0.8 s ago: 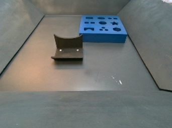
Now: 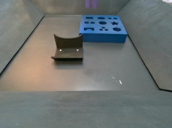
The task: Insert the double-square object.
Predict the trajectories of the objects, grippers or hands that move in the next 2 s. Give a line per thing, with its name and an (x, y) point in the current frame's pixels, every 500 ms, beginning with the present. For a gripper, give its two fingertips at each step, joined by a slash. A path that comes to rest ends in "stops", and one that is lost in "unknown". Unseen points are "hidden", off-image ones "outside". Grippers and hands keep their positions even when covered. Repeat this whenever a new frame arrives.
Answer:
purple double-square peg: (91, 1) (91, 8) (91, 14) (91, 17) (91, 20)
robot gripper: outside outside (85, 13)/(97, 13) (85, 16)/(97, 16) (85, 19)/(97, 19)

